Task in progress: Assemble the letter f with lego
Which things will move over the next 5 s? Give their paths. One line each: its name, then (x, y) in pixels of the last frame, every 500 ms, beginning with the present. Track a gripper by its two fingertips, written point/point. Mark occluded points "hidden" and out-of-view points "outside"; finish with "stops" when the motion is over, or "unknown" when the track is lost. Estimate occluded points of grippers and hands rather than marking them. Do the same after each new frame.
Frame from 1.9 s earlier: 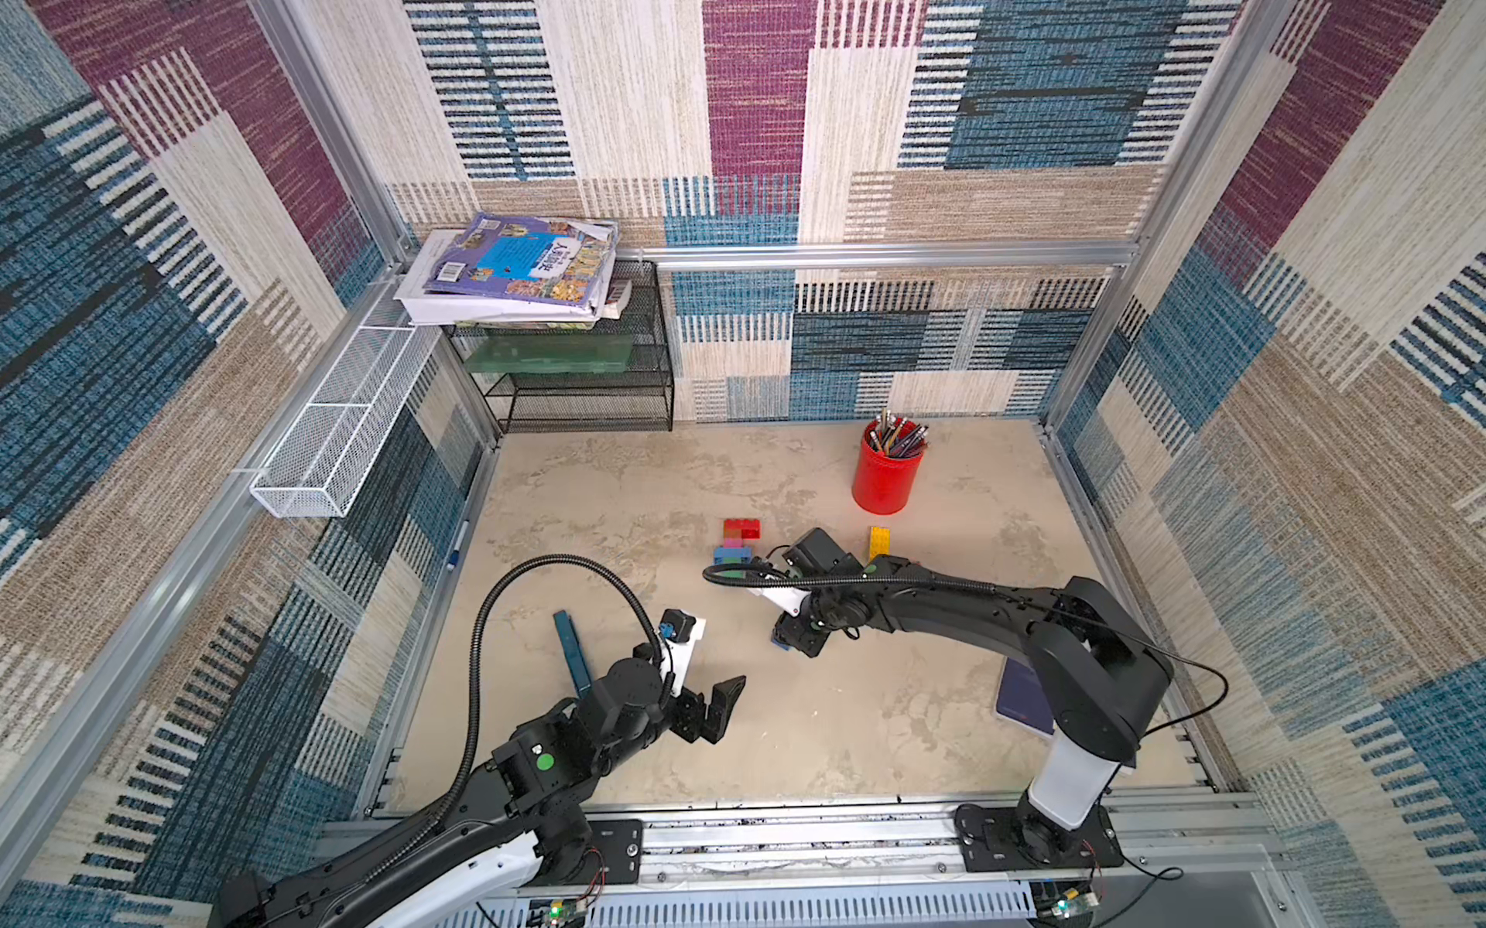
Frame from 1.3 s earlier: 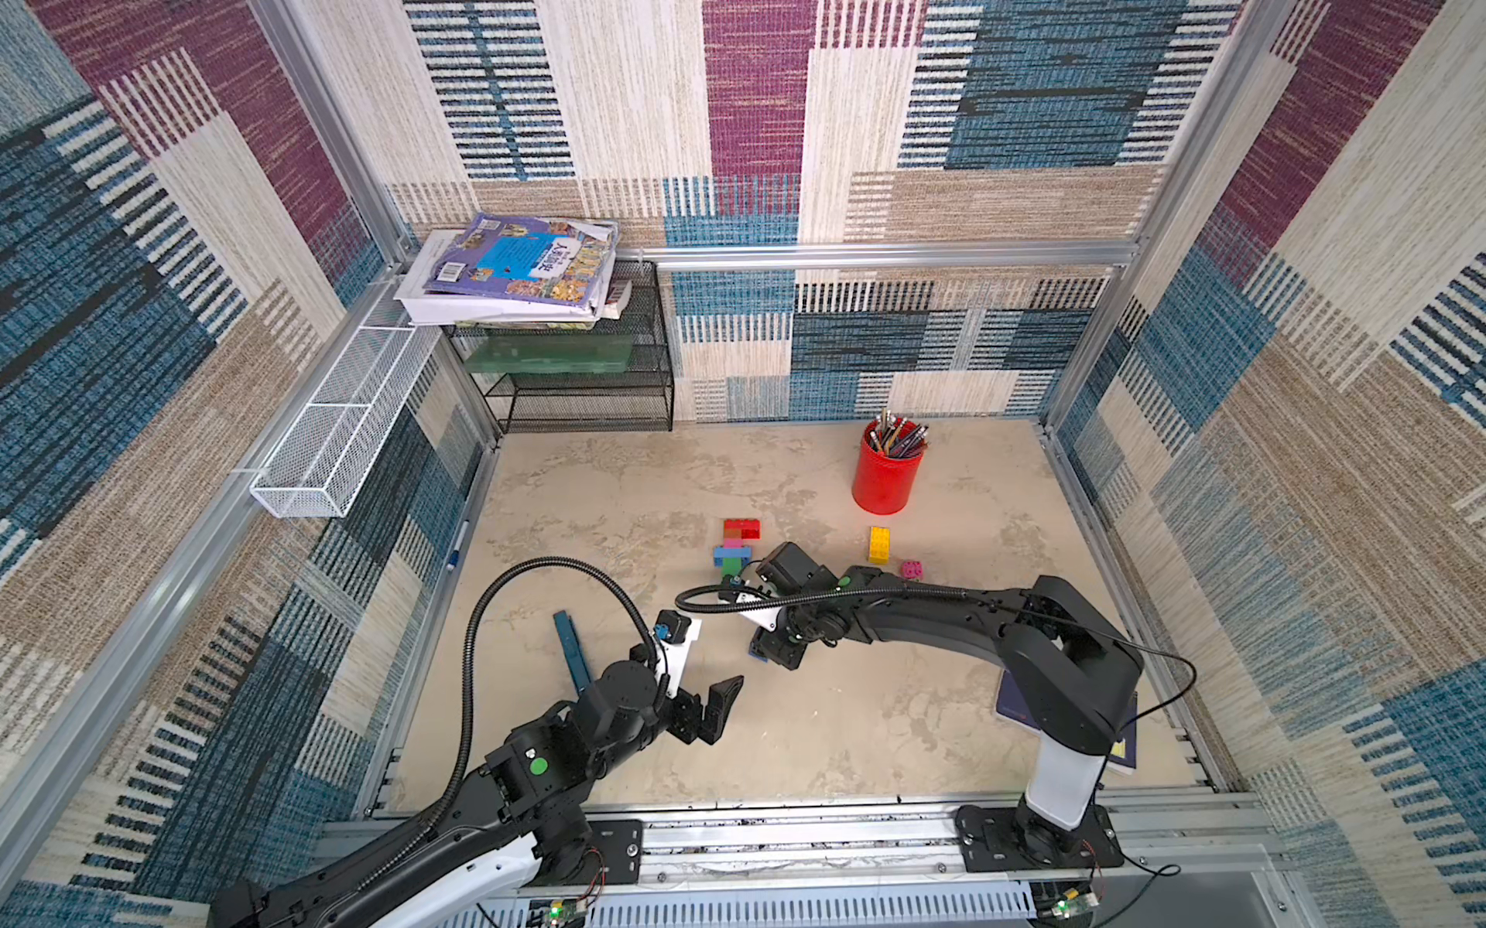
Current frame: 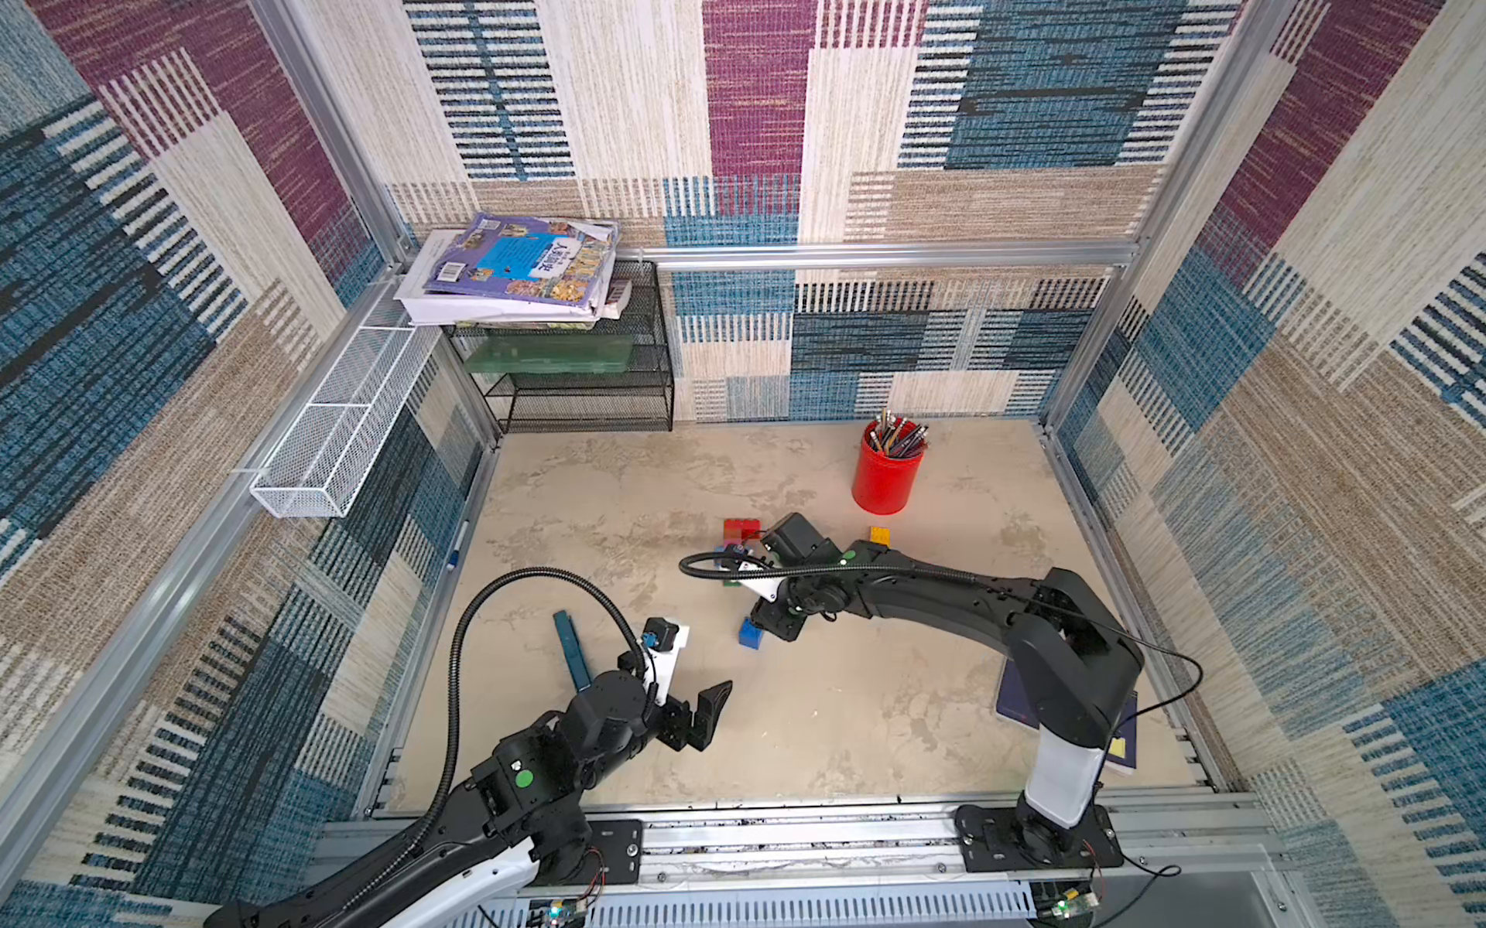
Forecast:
long yellow lego brick: (878, 543) hidden (878, 543) hidden hidden hidden (792, 552) (755, 588) (740, 611) stops
robot's right gripper: (753, 623)/(765, 602) (815, 557)/(839, 544) (858, 547)/(886, 541) (865, 545)/(892, 540) (869, 543)/(889, 540) (854, 539)/(872, 534) (797, 561)/(811, 549) (756, 609)/(765, 592) (746, 626)/(752, 607) stops

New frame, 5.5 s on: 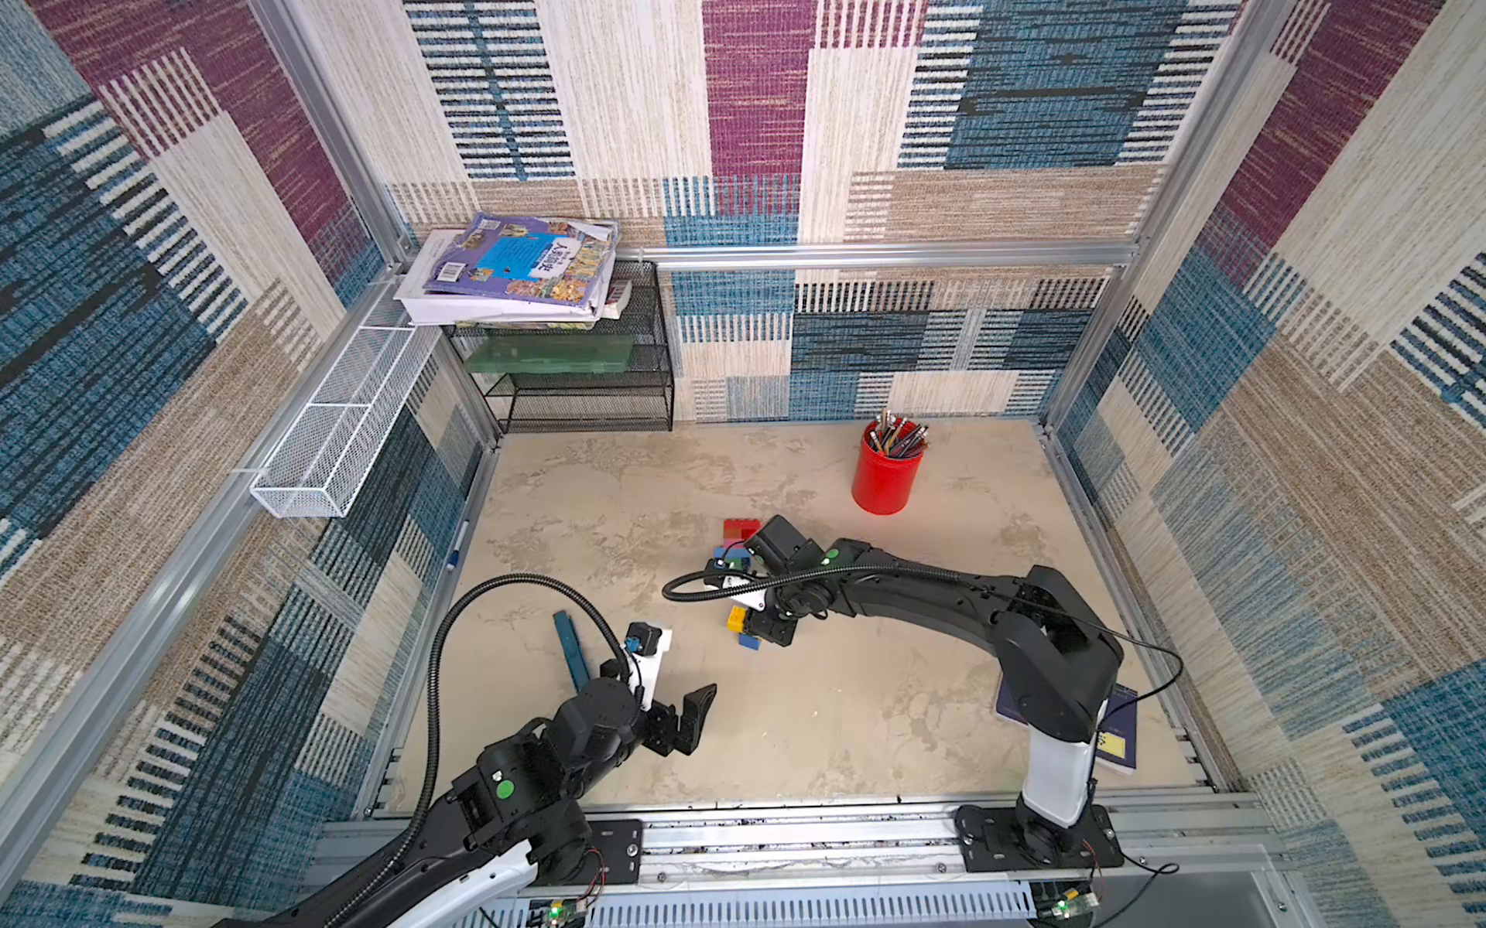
small blue lego brick: (750, 631) (748, 633) (738, 628) (739, 620) (764, 616) (768, 611) (752, 599) (760, 617) (763, 627) stops
long yellow lego brick: (738, 615) (738, 616) (729, 613) (730, 605) (755, 598) (759, 592) (743, 580) (752, 600) (759, 613) stops
robot's right gripper: (748, 630)/(754, 611) (749, 633)/(755, 614) (743, 635)/(749, 617) (733, 625)/(740, 608) (772, 616)/(781, 599) (769, 608)/(779, 592) (750, 604)/(761, 589) (758, 624)/(767, 608) (759, 624)/(768, 608) (762, 630)/(774, 610) (778, 612)/(793, 592)

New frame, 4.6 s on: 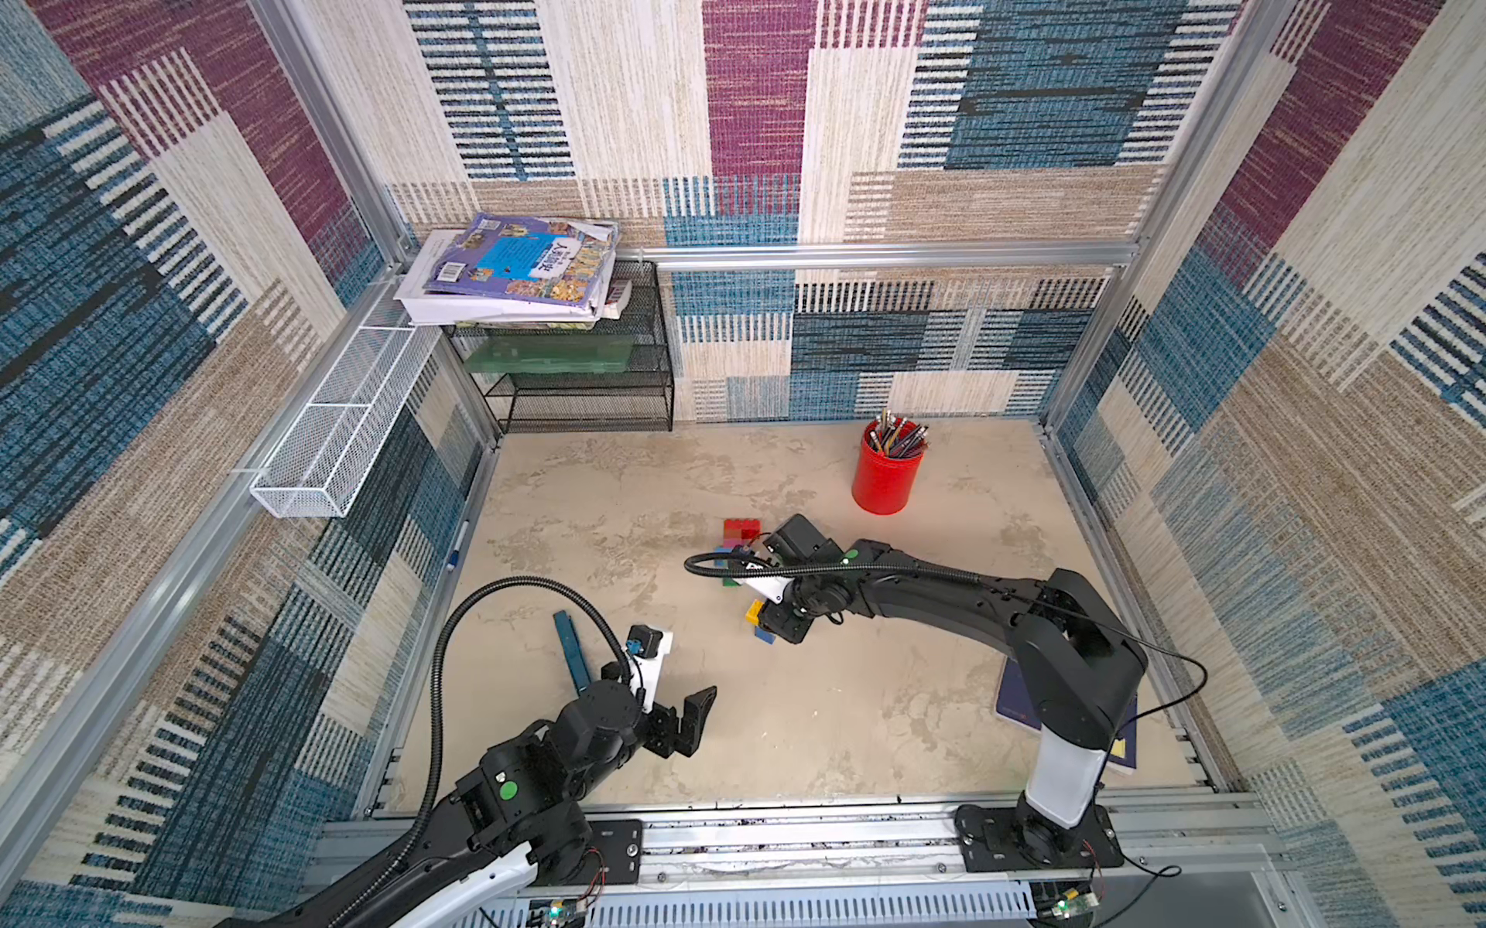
robot's right gripper: (762, 627)/(774, 606) (790, 601)/(806, 581) (862, 558)/(887, 548) (901, 563)/(929, 558) (900, 571)/(925, 567) (903, 572)/(922, 569) (886, 558)/(905, 554) (818, 575)/(834, 564) (778, 604)/(790, 588) (769, 616)/(779, 599) (766, 619)/(777, 602)

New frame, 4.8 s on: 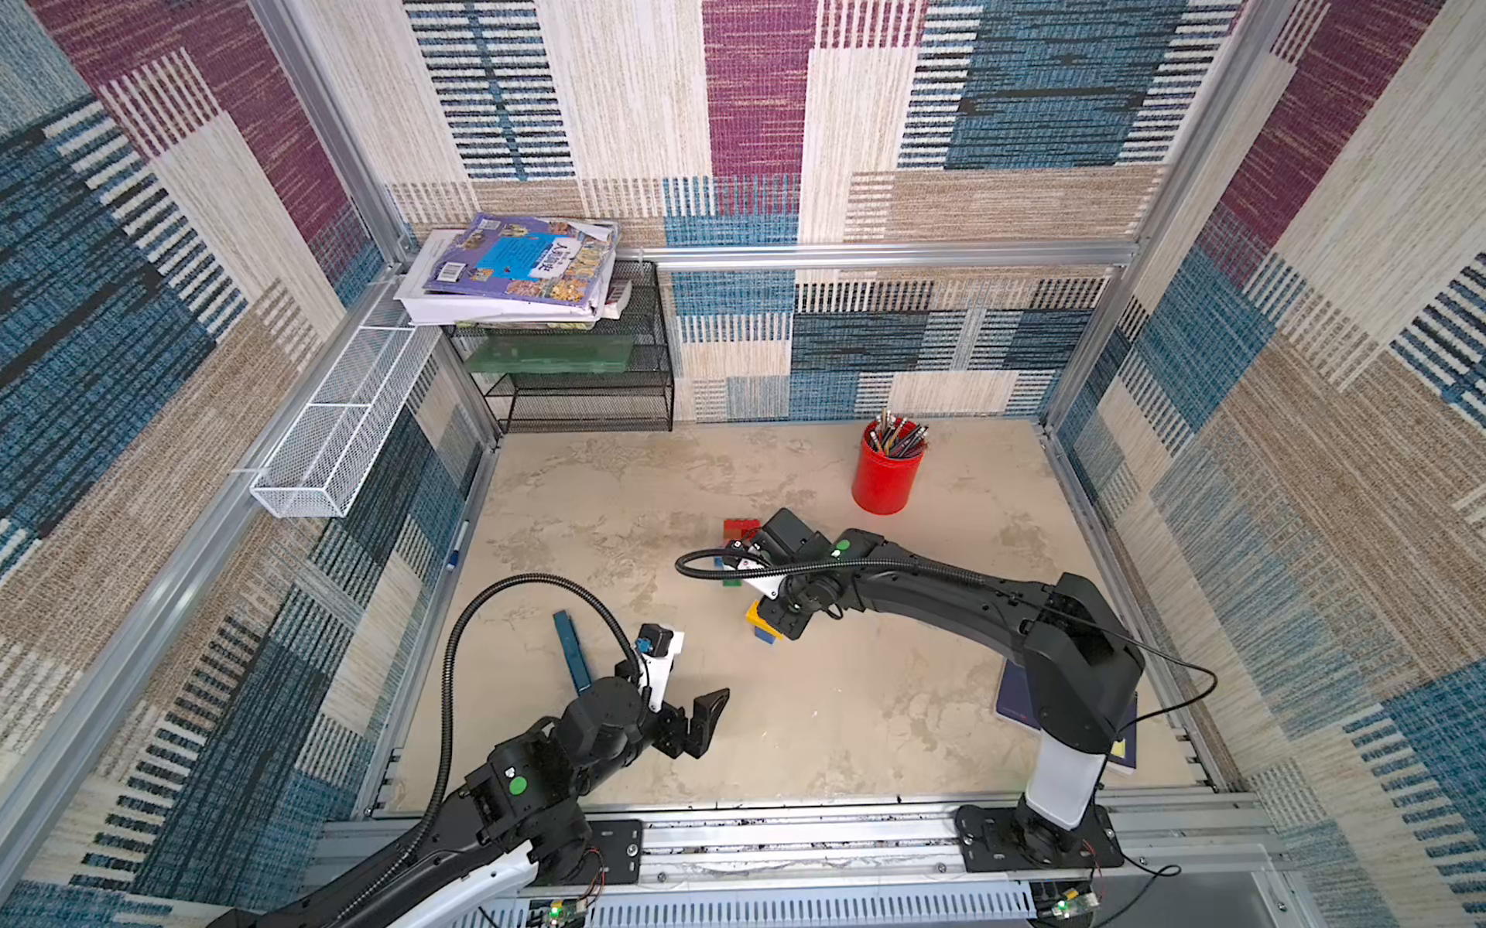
robot's right gripper: (767, 618)/(778, 601) (765, 621)/(775, 604) (763, 624)/(773, 607) (766, 630)/(778, 610) (767, 605)/(783, 580) (861, 578)/(887, 565) (900, 581)/(928, 573) (908, 584)/(932, 578) (905, 590)/(928, 584) (906, 586)/(923, 583) (874, 561)/(890, 555)

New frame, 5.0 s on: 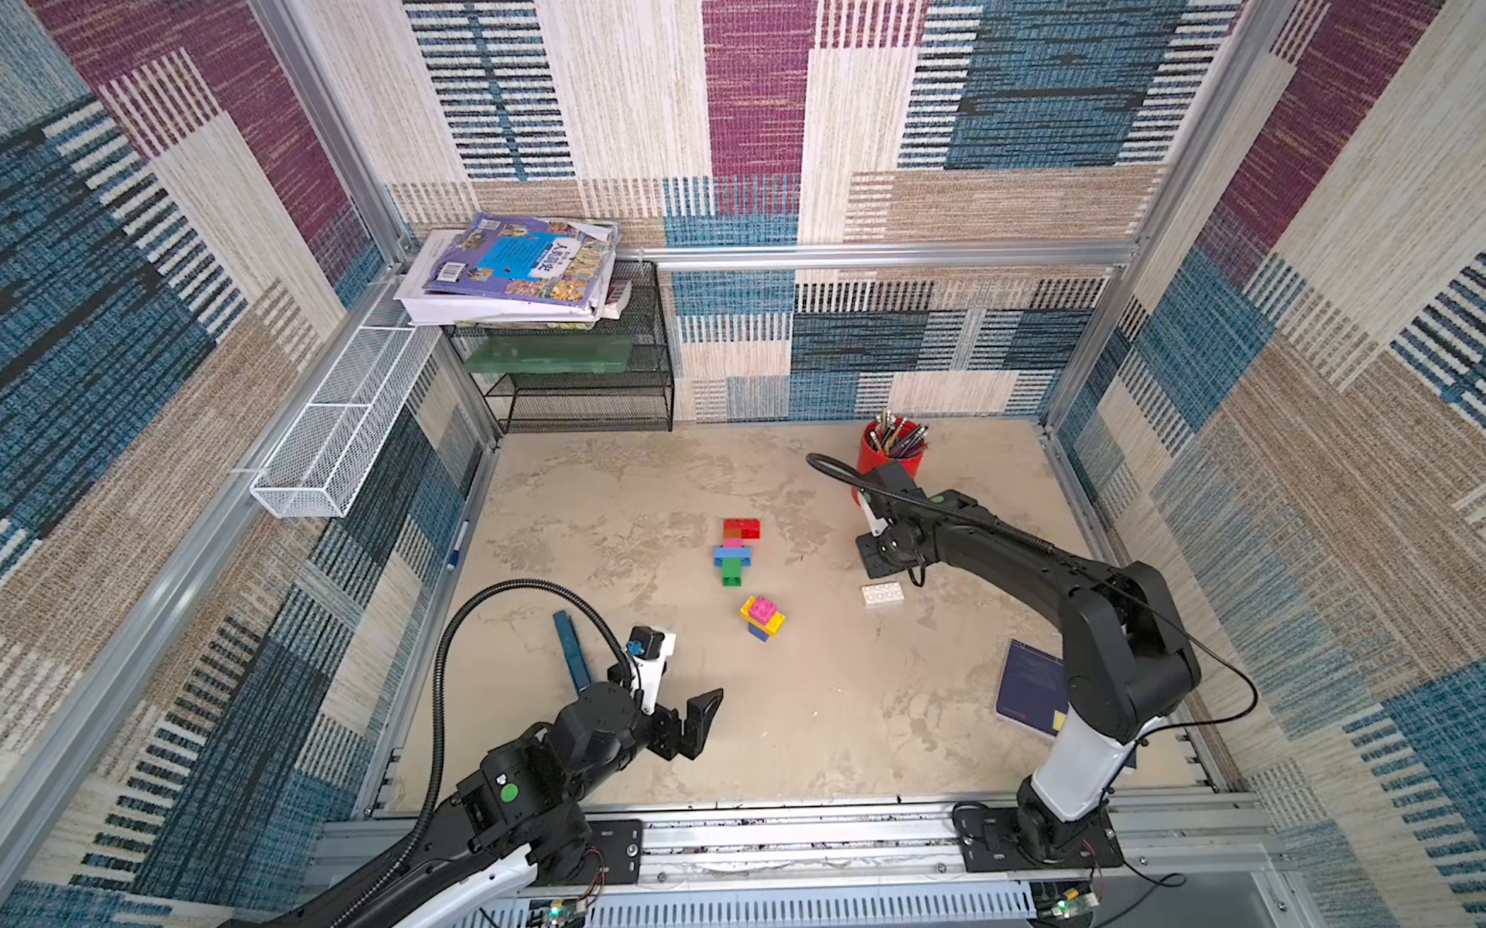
robot's right gripper: (874, 561)/(890, 555) (812, 581)/(826, 574) (806, 581)/(823, 572) (806, 581)/(824, 571) (807, 582)/(825, 571) (805, 585)/(825, 573) (810, 586)/(829, 575) (811, 587)/(827, 578) (791, 568)/(807, 557) (772, 582)/(786, 567) (759, 598)/(772, 581)

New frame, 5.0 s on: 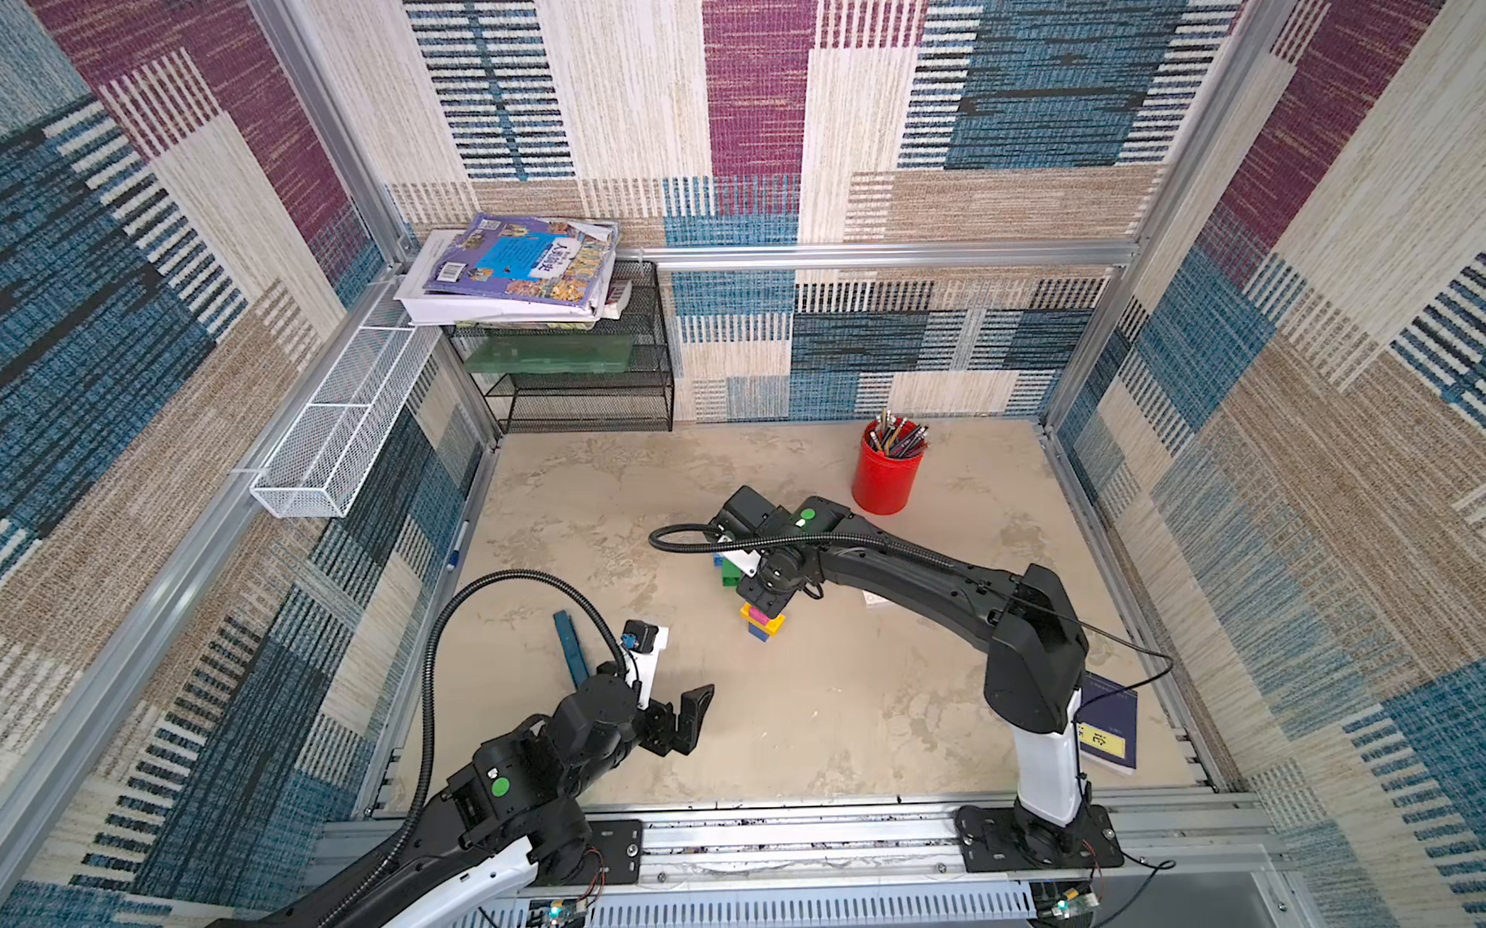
small blue lego brick: (762, 626) (762, 626) (762, 626) (762, 626) (762, 626) (762, 626) (760, 625) (743, 620) stops
long yellow lego brick: (764, 615) (764, 615) (764, 615) (764, 615) (764, 615) (763, 615) (760, 613) (743, 608) stops
small pink lego brick: (762, 608) hidden hidden (762, 608) hidden hidden hidden hidden hidden (731, 603) (731, 603)
robot's right gripper: (759, 598)/(772, 581) (755, 607)/(767, 590) (755, 608)/(767, 591) (756, 610)/(768, 594) (757, 612)/(768, 595) (762, 615)/(772, 598) (756, 607)/(767, 590) (738, 607)/(747, 589) (725, 603)/(734, 585) (730, 598)/(742, 576) (794, 568)/(811, 553)

